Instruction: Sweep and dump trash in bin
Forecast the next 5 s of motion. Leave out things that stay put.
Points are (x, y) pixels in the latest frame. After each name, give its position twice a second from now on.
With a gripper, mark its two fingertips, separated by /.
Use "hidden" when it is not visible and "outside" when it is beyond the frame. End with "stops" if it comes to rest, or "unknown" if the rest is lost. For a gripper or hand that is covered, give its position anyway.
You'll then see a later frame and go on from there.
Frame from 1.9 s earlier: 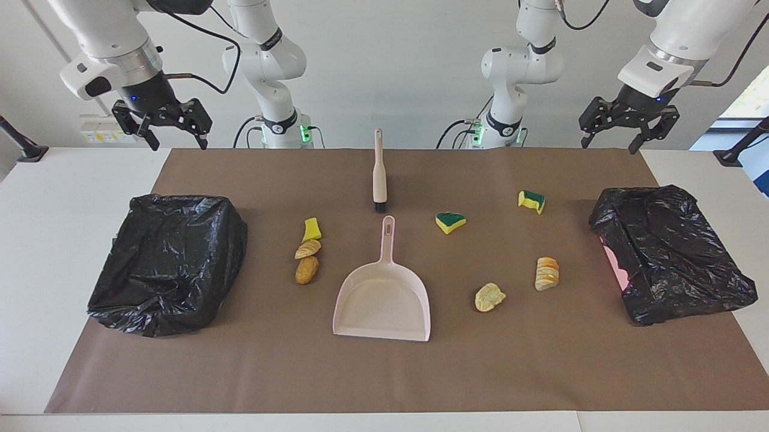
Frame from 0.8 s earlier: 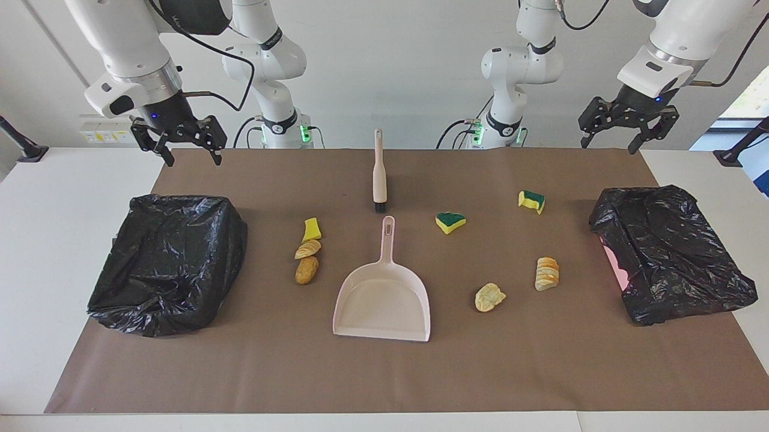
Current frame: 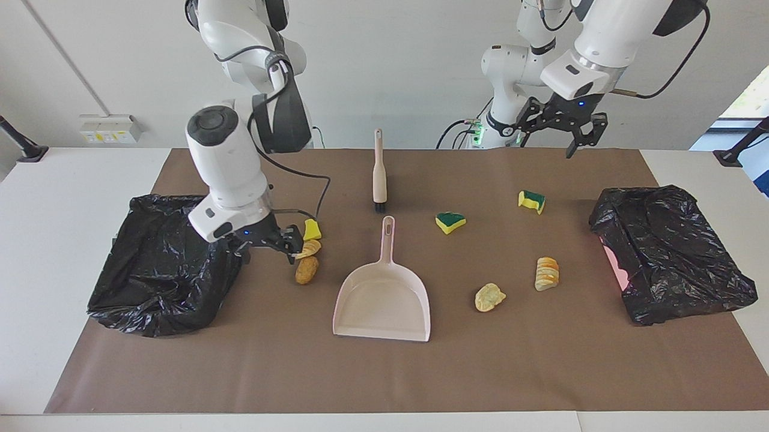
pink dustpan: (382, 295) (382, 295) (382, 295) (382, 295) (382, 295) (383, 296) (365, 287) (340, 264) (335, 242) (354, 234) (383, 236)
hand brush: (380, 175) (380, 175) (380, 175) (380, 175) (380, 175) (379, 175) (374, 177) (383, 184) (429, 206) (524, 243) (578, 261)
robot's left gripper: (527, 144)/(569, 154) (441, 158)/(477, 167) (384, 153)/(414, 161) (369, 144)/(395, 152) (367, 139)/(393, 146) (371, 145)/(391, 150) (373, 150)/(386, 153) (380, 154)/(388, 156) (423, 176)/(432, 176) (508, 211)/(517, 209) (564, 231)/(573, 229)
robot's right gripper: (246, 257)/(287, 257) (314, 271)/(350, 273) (350, 260)/(385, 260) (370, 252)/(404, 250) (369, 246)/(400, 244) (378, 245)/(389, 245) (350, 241)/(361, 238) (289, 218)/(300, 210) (276, 212)/(284, 202) (307, 217)/(312, 207) (340, 221)/(343, 213)

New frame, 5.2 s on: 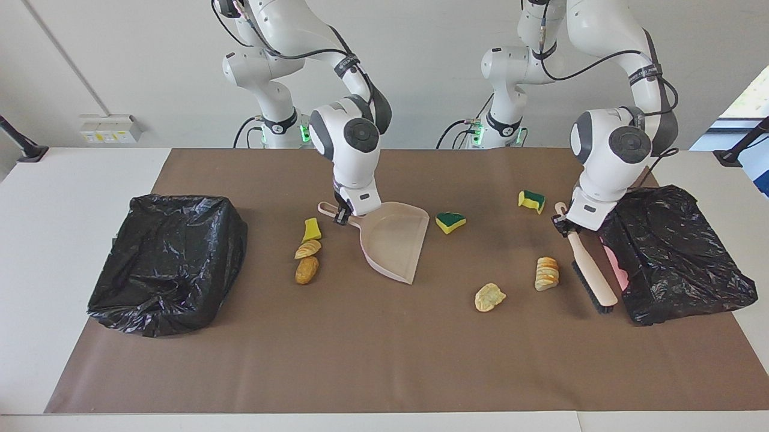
hand brush: (589, 268) (547, 282) (529, 279) (484, 268) (435, 243) (430, 224) (445, 211) (472, 207) (488, 204) (461, 211) (435, 220)
striped croissant: (547, 274) (525, 274) (510, 272) (467, 260) (423, 254) (402, 242) (388, 225) (387, 222) stops
pale bread piece: (489, 296) (489, 296) (489, 296) (458, 292) (424, 279) (411, 271) (406, 266) (408, 260) stops
green and yellow sponge wedge: (451, 222) (451, 222) (451, 222) (451, 222) (451, 222) (451, 222) (451, 222) (451, 222) (451, 222) (435, 220) (413, 219)
robot's left gripper: (564, 241)/(573, 239) (536, 242)/(545, 242) (509, 237)/(518, 239) (475, 230)/(484, 232) (443, 213)/(451, 217) (427, 194)/(435, 198) (454, 173)/(463, 177) (467, 170)/(476, 171) (473, 172)/(481, 171) (443, 180)/(451, 179) (419, 192)/(427, 193)

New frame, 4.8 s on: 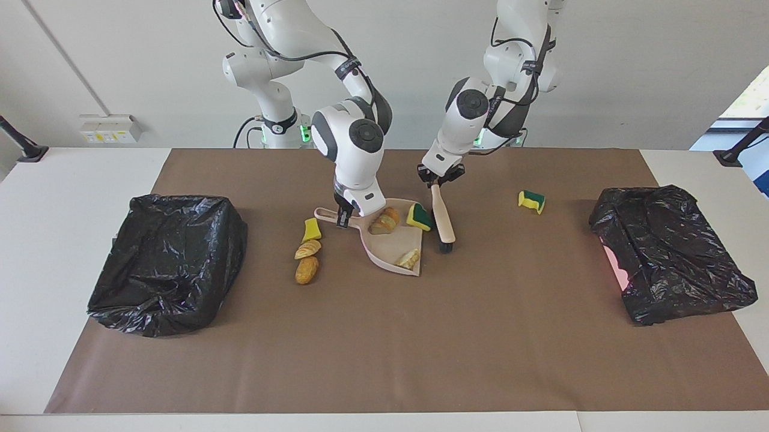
hand brush: (441, 216) (427, 225) (477, 227) (513, 211) (540, 195) (552, 177) (544, 196) (517, 218) (471, 227) (471, 233) (481, 234)
notched green and yellow sponge: (531, 202) (531, 202) (531, 202) (531, 202) (531, 202) (530, 202) (526, 204) (498, 229) (449, 234) stops
robot's left gripper: (427, 187)/(435, 187) (418, 193)/(426, 193) (468, 192)/(476, 191) (517, 166)/(526, 163) (532, 147)/(540, 144) (531, 150)/(538, 146) (519, 171)/(526, 168) (488, 198)/(495, 195) (449, 196)/(457, 195) (463, 207)/(471, 206) (462, 200)/(470, 200)

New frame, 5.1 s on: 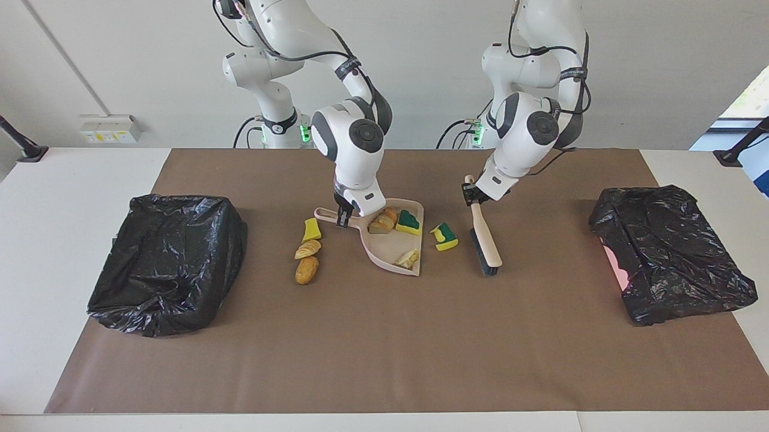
pink dustpan: (389, 233) (389, 233) (389, 233) (385, 233) (365, 230) (316, 217) (284, 214) (187, 220) (133, 222) (129, 222) (120, 197)
hand brush: (483, 234) (464, 227) (438, 221) (434, 212) (439, 201) (414, 174) (404, 166) (401, 166) stops
striped croissant: (382, 222) (382, 222) (378, 225) (372, 226) (353, 222) (305, 208) (274, 202) (179, 206) (165, 245) (195, 258) (198, 259)
pale bread piece: (407, 258) (407, 258) (407, 258) (399, 259) (377, 256) (321, 247) (285, 245) (189, 249) (155, 226) (168, 224) (169, 220)
green and yellow sponge wedge: (407, 222) (407, 222) (388, 216) (375, 212) (355, 205) (309, 187) (277, 181) (186, 185) (179, 220) (191, 233) (194, 236)
notched green and yellow sponge: (445, 236) (445, 236) (418, 231) (405, 230) (390, 228) (343, 218) (311, 214) (217, 219) (196, 219) stops
robot's left gripper: (458, 199)/(466, 199) (419, 184)/(427, 186) (408, 184)/(416, 186) (428, 182)/(436, 183) (430, 170)/(438, 170) (403, 143)/(411, 143) (393, 139)/(401, 138) (391, 140)/(399, 140) (391, 143)/(398, 142) (389, 146)/(403, 145) (387, 159)/(417, 161)
robot's right gripper: (341, 225)/(344, 216) (341, 225)/(344, 216) (341, 225)/(344, 216) (340, 225)/(343, 216) (317, 219)/(321, 209) (262, 197)/(269, 188) (152, 185)/(163, 176) (69, 194)/(80, 185) (65, 203)/(71, 192) (50, 203)/(55, 191) (45, 156)/(53, 145)

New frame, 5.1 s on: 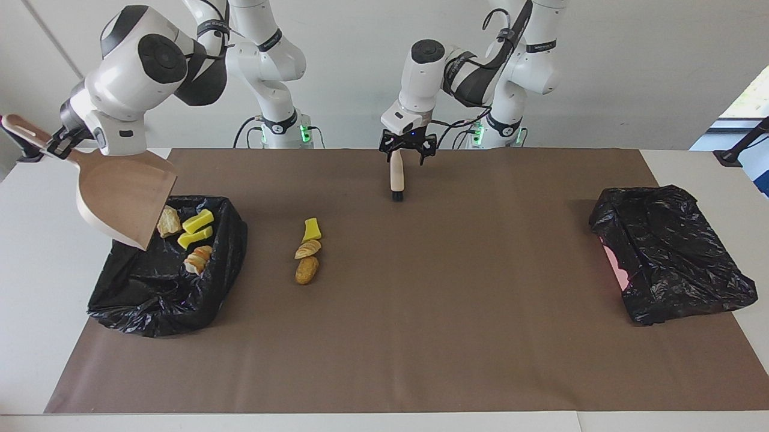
pink dustpan: (119, 193) (201, 219) (242, 232) (313, 258) (378, 284) (402, 286) stops
robot's left gripper: (390, 161)/(421, 164) (458, 164)/(497, 171) (560, 138)/(607, 146) (579, 134)/(626, 141) (586, 137)/(632, 144) (583, 129)/(630, 135) (584, 128)/(630, 134) (591, 128)/(637, 133) (591, 128)/(637, 133) (591, 128)/(637, 133) (585, 130)/(631, 135)
robot's right gripper: (51, 151)/(59, 140) (143, 174)/(154, 167) (250, 187)/(264, 185) (350, 224)/(362, 224) (400, 237)/(411, 238) (404, 235)/(416, 235) (386, 214)/(419, 216) (372, 155)/(404, 155) (384, 139)/(413, 137) (381, 141)/(407, 139) (393, 146)/(402, 146)

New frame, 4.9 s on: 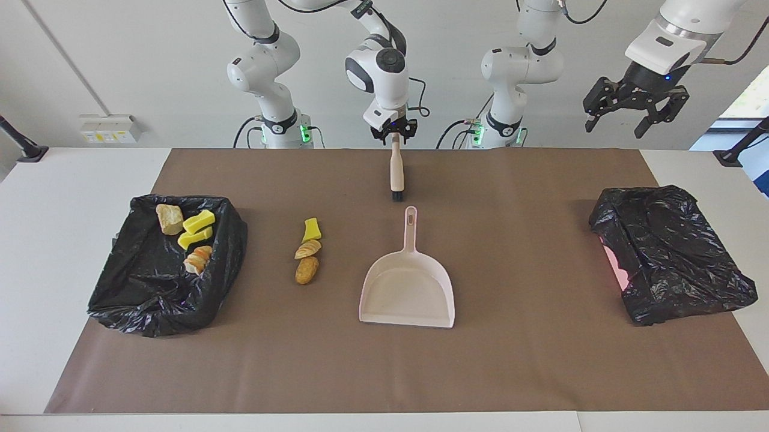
pink dustpan: (407, 284) (407, 284) (407, 284) (407, 284) (407, 284) (407, 289) (417, 295) (433, 295) (440, 278) (436, 262) (425, 240)
hand brush: (396, 166) (400, 170) (353, 183) (280, 217) (269, 230) (298, 232) (294, 230) (276, 232) (291, 240) (325, 243) (375, 234)
yellow sponge piece: (311, 229) (311, 229) (311, 229) (311, 229) (311, 229) (318, 228) (320, 228) (320, 228) (322, 228) (326, 227) (335, 222)
small ridged bread piece: (308, 248) (308, 248) (308, 248) (308, 248) (308, 248) (320, 251) (323, 252) (323, 252) (327, 251) (341, 250) (388, 245)
brown oval bread roll: (306, 270) (306, 270) (306, 270) (306, 270) (306, 270) (315, 274) (317, 275) (317, 275) (326, 274) (345, 273) (390, 270)
robot's left gripper: (590, 128)/(636, 133) (536, 155)/(580, 161) (453, 214)/(491, 222) (404, 235)/(437, 245) (397, 232)/(425, 240) (409, 243)/(420, 246) (439, 252)/(450, 256) (470, 244)/(479, 251) (476, 238)/(483, 247) (469, 226)/(473, 236) (468, 220)/(471, 229)
robot's right gripper: (388, 145)/(403, 144) (389, 149)/(396, 149) (332, 159)/(340, 160) (269, 189)/(278, 189) (272, 201)/(281, 200) (298, 203)/(307, 202) (279, 195)/(288, 195) (268, 205)/(277, 205) (304, 213)/(312, 212) (355, 209)/(363, 207) (395, 200)/(402, 198)

